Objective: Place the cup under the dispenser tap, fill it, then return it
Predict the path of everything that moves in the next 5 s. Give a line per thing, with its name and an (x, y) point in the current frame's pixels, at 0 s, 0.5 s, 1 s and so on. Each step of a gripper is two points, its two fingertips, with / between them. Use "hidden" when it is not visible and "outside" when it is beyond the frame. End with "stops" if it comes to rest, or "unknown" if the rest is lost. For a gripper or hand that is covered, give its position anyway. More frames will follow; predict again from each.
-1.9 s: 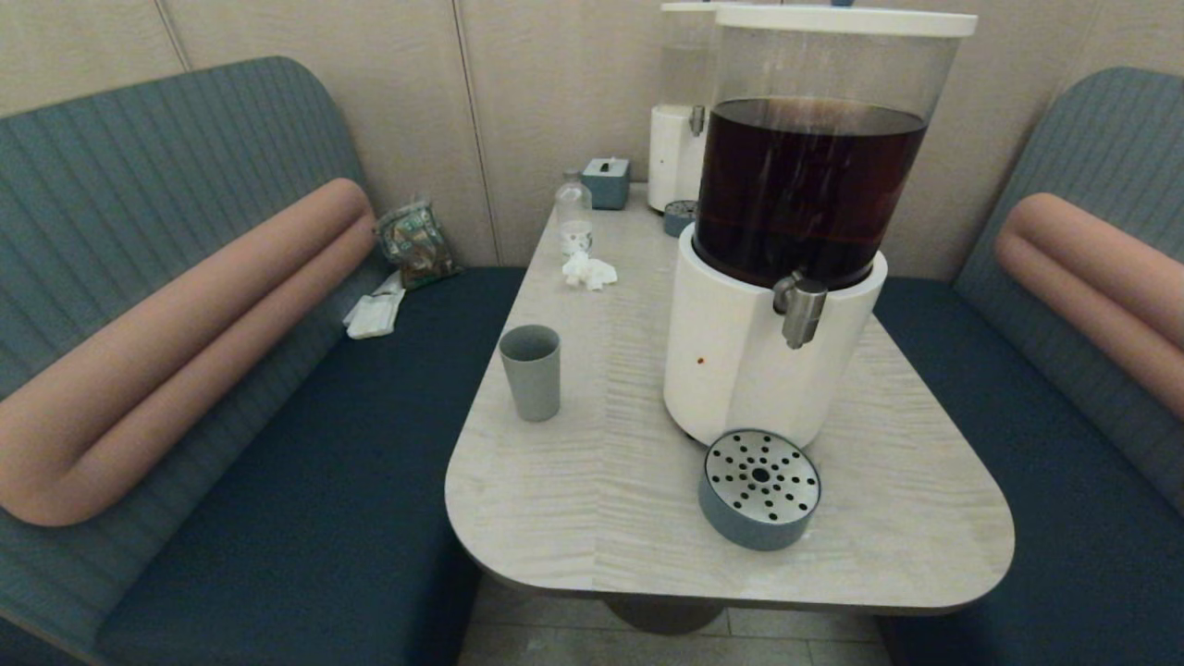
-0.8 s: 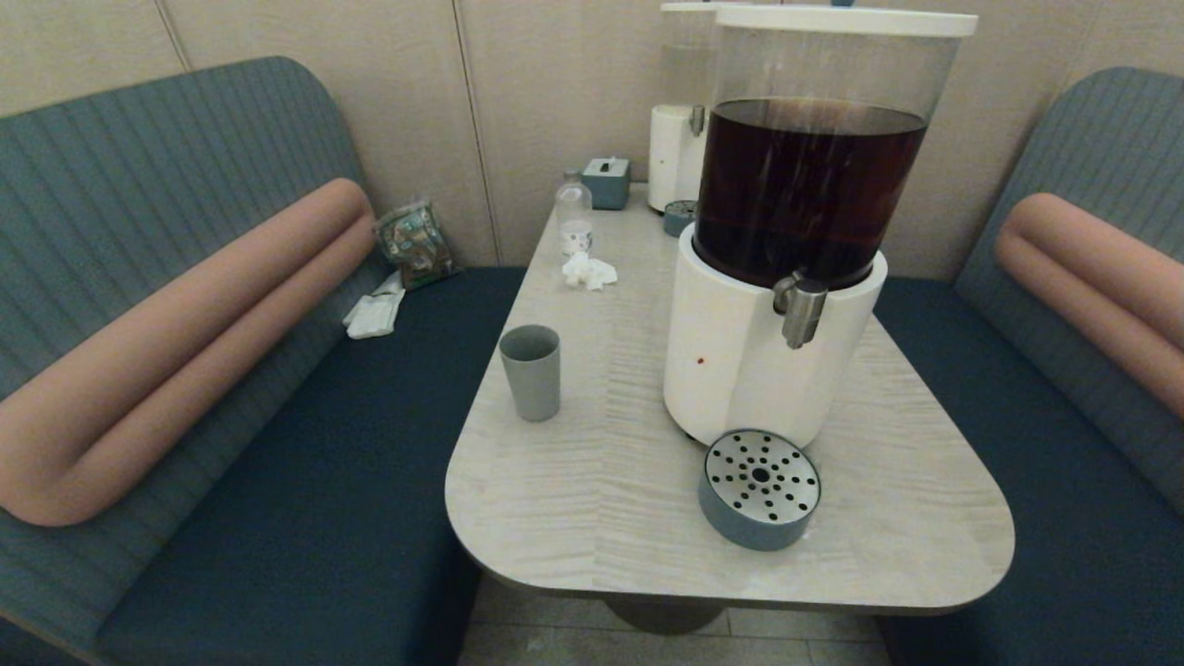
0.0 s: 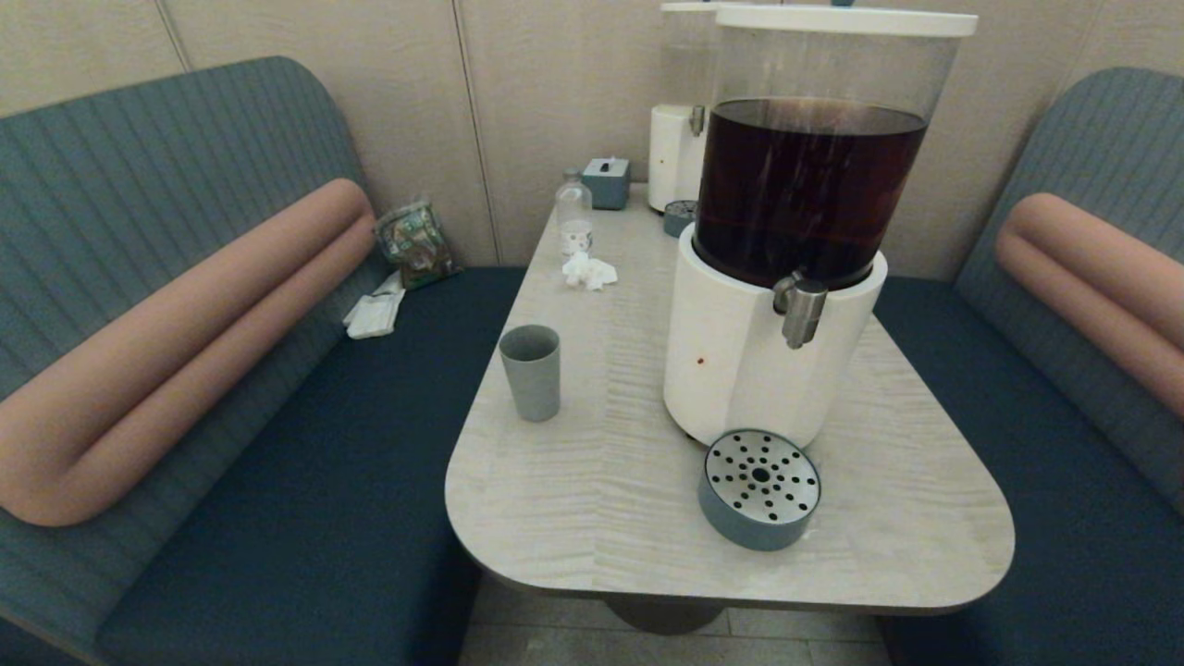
robot's left gripper: outside outside outside (284, 362)/(285, 363) (404, 424)/(405, 425) (455, 391)/(455, 392) (469, 396)/(470, 397) (468, 396)/(470, 398) (467, 382)/(490, 414) (500, 363)/(532, 405) (513, 339)/(551, 378)

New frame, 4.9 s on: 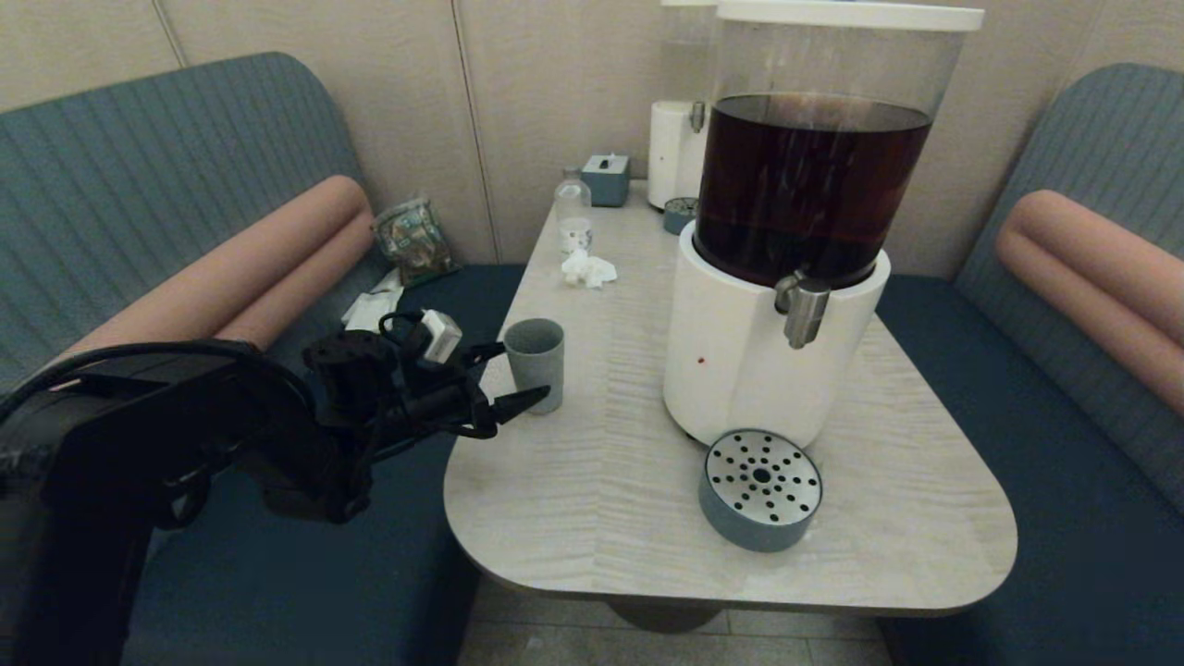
gray plastic cup: (536, 364) (536, 364) (535, 363) (535, 363) (535, 363) (535, 363) (535, 363) (535, 363) (533, 359) (539, 357) (553, 346)
robot's left gripper: (511, 344)/(548, 385) (515, 340)/(557, 376) (517, 331)/(560, 366) (522, 330)/(565, 364) (523, 329)/(567, 363) (524, 326)/(568, 359) (523, 326)/(568, 359) (523, 324)/(568, 356) (531, 328)/(559, 348) (536, 326)/(564, 346) (547, 312)/(577, 335)

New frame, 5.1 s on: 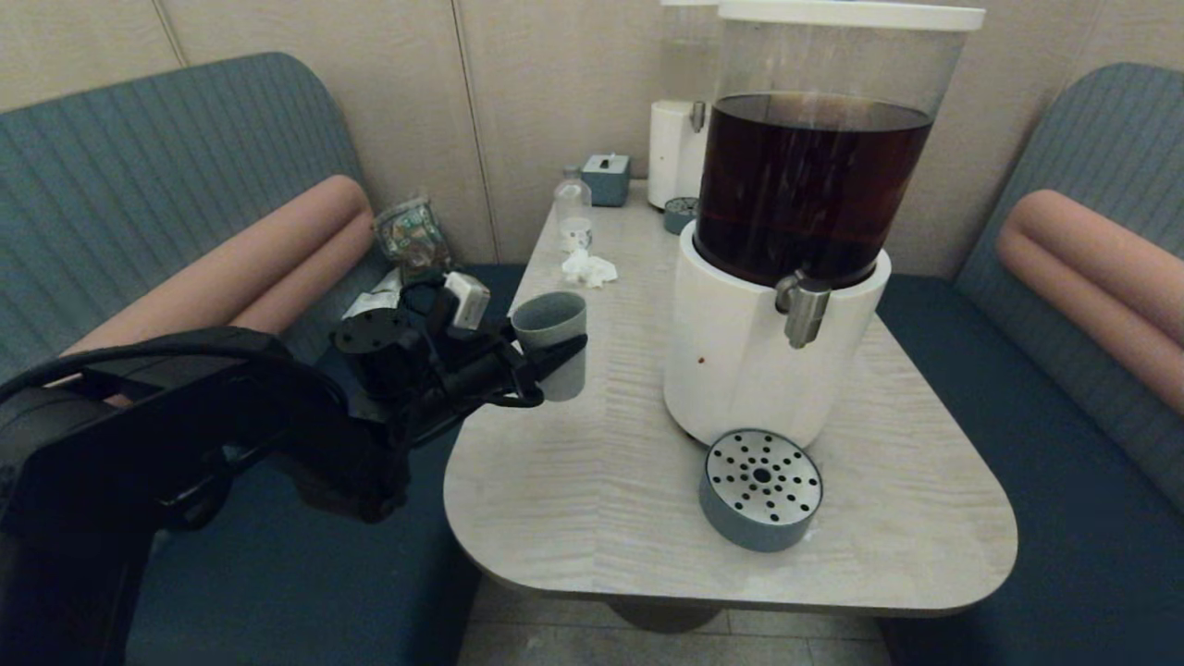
gray plastic cup: (555, 344) (617, 358) (674, 373) (710, 385) (730, 393) (757, 404) (755, 415) stops
robot's left gripper: (554, 311)/(584, 334) (620, 314)/(654, 343) (676, 333)/(715, 366) (709, 341)/(750, 375) (726, 350)/(765, 383) (747, 361)/(786, 394) (745, 371)/(784, 403) (738, 378)/(777, 410) (733, 380)/(784, 422) (730, 377)/(789, 426) (717, 384)/(780, 433)

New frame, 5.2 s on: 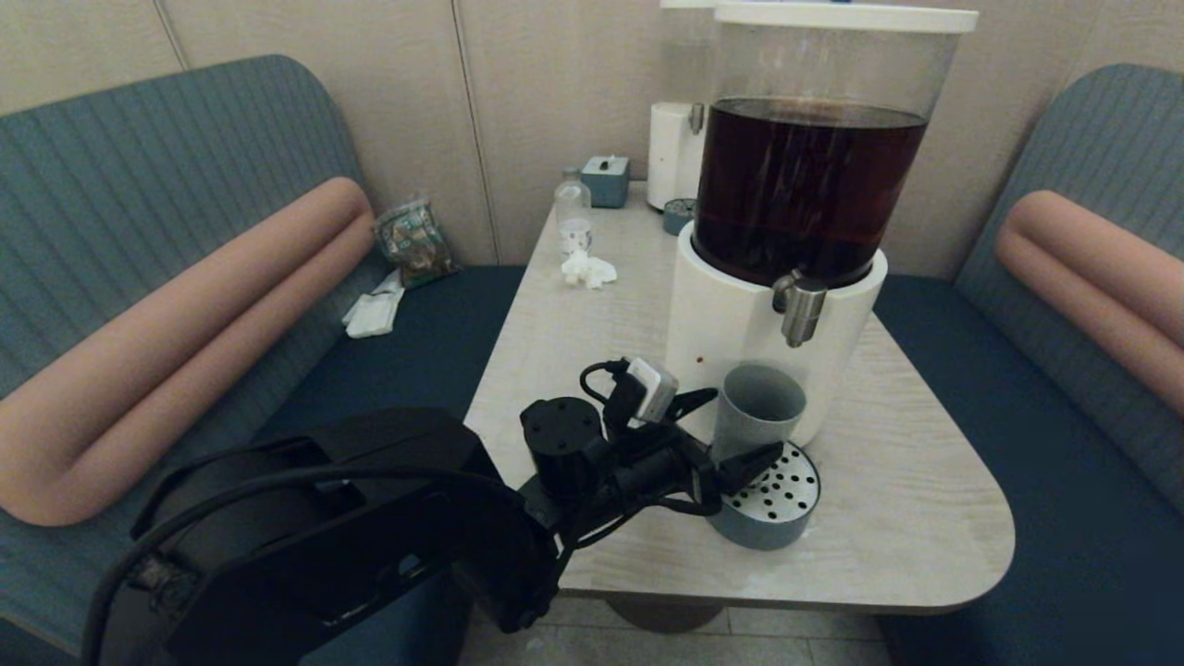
robot's left gripper: (713, 389)/(778, 440) (711, 392)/(778, 445) (710, 398)/(779, 455) (717, 409)/(789, 471) (706, 417)/(779, 483) (677, 415)/(756, 491) (551, 363)/(638, 444) (151, 252)/(224, 257) outside outside outside

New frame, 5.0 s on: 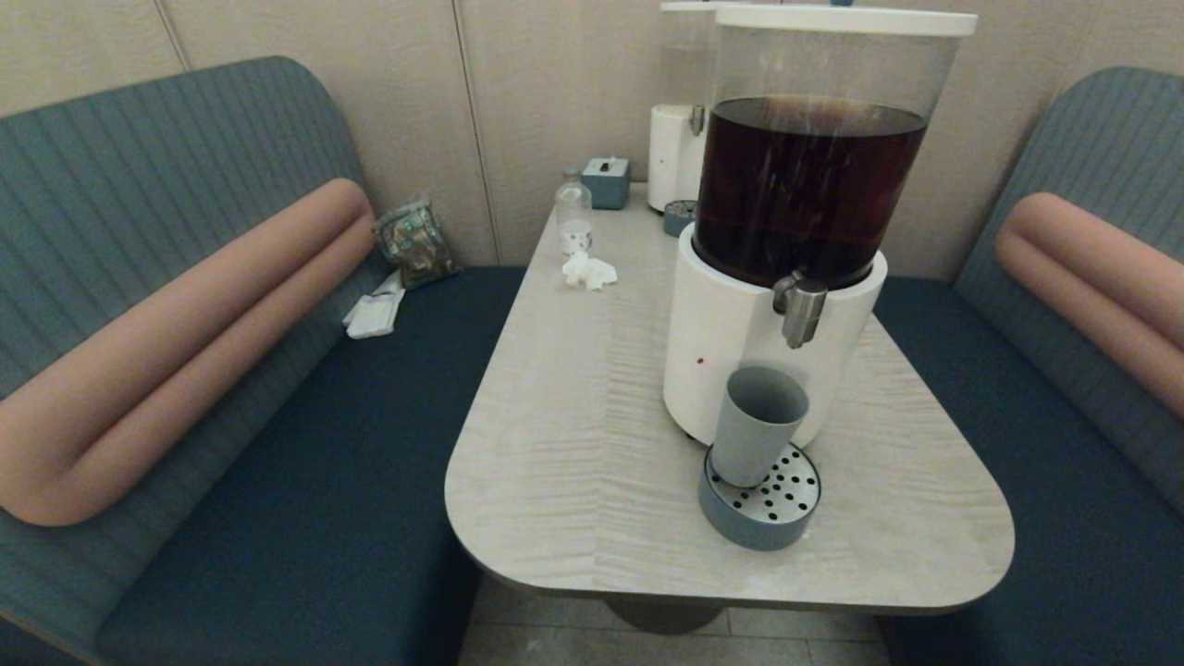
robot's right gripper: outside outside outside outside outside outside outside outside outside (1073, 241)/(1075, 241) (933, 242)/(935, 242)

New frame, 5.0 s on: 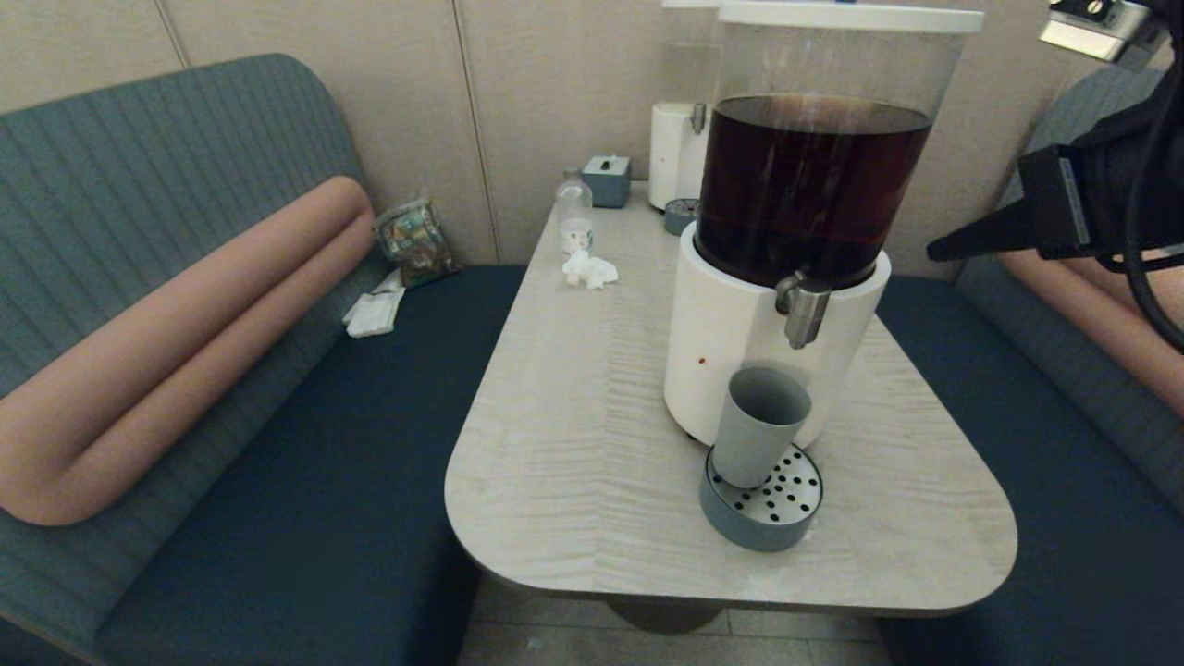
robot's right gripper: (933, 242)/(935, 242) (890, 254)/(892, 254) (859, 254)/(861, 254) (850, 257)/(852, 258) (851, 256)/(853, 256) (846, 258)/(848, 258) (837, 265)/(839, 265) (825, 269)/(827, 269) (815, 273)/(817, 273) (810, 273)/(812, 273) (801, 271)/(803, 272)

